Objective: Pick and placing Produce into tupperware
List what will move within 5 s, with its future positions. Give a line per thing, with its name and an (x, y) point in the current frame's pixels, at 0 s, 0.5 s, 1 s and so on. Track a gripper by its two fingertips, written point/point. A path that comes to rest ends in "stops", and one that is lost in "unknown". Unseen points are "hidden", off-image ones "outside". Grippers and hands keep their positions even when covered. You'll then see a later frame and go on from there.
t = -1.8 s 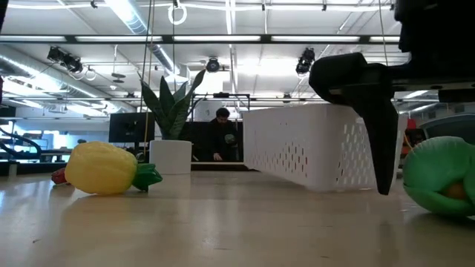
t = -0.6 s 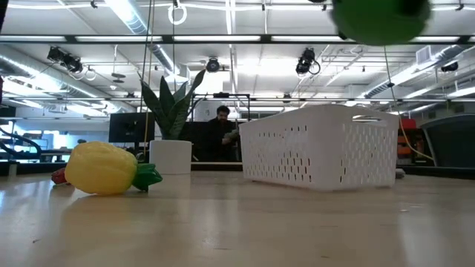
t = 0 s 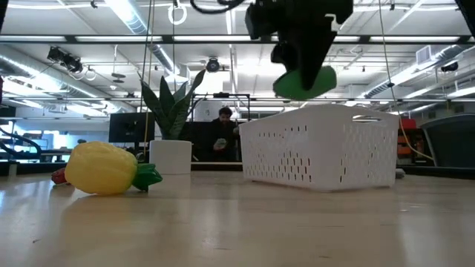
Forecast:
green plush vegetable: (305, 83) (327, 120) hidden hidden hidden hidden hidden hidden hidden hidden hidden
yellow toy pineapple: (111, 169) (111, 169) (111, 169) (111, 169) (111, 169) (111, 169) (111, 169) (114, 170) (121, 170) (127, 171) (210, 97)
robot's left gripper: outside outside outside outside (100, 52)/(108, 40) (89, 129)/(98, 120) (98, 150)/(106, 145) (112, 152)/(123, 143) (104, 166)/(108, 162) (105, 186)/(110, 187) (155, 152)/(169, 142)
robot's right gripper: (309, 90)/(299, 95) (340, 144)/(324, 145) (335, 141)/(317, 142) (323, 34)/(319, 51) outside outside outside stops

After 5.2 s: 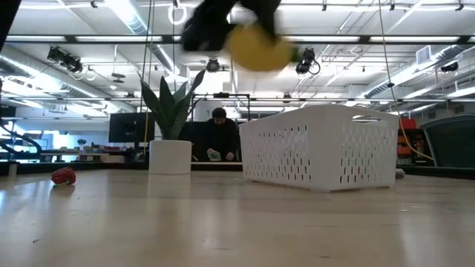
yellow toy pineapple: (262, 47) (301, 77) hidden hidden hidden hidden hidden hidden hidden hidden hidden
robot's left gripper: (248, 76)/(270, 50) (296, 87)/(315, 75) (307, 137)/(334, 125) (304, 122)/(332, 102) (197, 56)/(211, 32) (59, 46)/(46, 26) (14, 74)/outside (34, 103)/(9, 98) (38, 161)/outside (83, 164)/(56, 167) (75, 166)/(49, 166)

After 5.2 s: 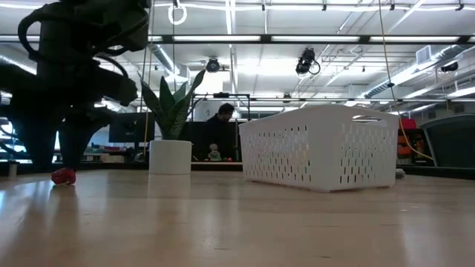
red toy pepper: (64, 177) (64, 177) (65, 175) (217, 54) hidden hidden hidden hidden hidden hidden hidden
yellow toy banana: hidden hidden hidden hidden hidden hidden hidden hidden hidden (6, 203) (100, 165)
robot's left gripper: (72, 173)/(47, 172) (77, 176)/(55, 176) (68, 174)/(66, 174) (216, 55)/(216, 55) (303, 104)/(304, 103) (319, 89)/(332, 73) (143, 19)/outside outside outside outside (83, 143)/(82, 142)

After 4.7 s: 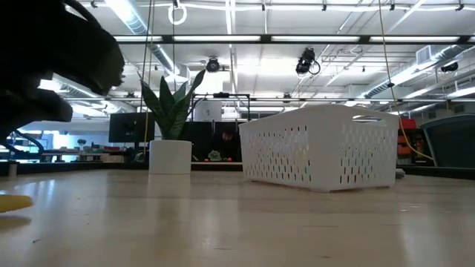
yellow toy banana: (6, 203) (163, 139) (288, 88) hidden hidden hidden hidden hidden hidden hidden hidden
robot's left gripper: outside (227, 93)/(227, 92) (281, 97)/(282, 96) (272, 123)/(284, 115) outside outside outside outside (118, 33)/(110, 15) (123, 65)/(116, 49) (123, 68)/(117, 52)
robot's right gripper: outside outside outside outside outside outside outside outside outside/(383, 10) outside/(383, 16) outside/(382, 16)

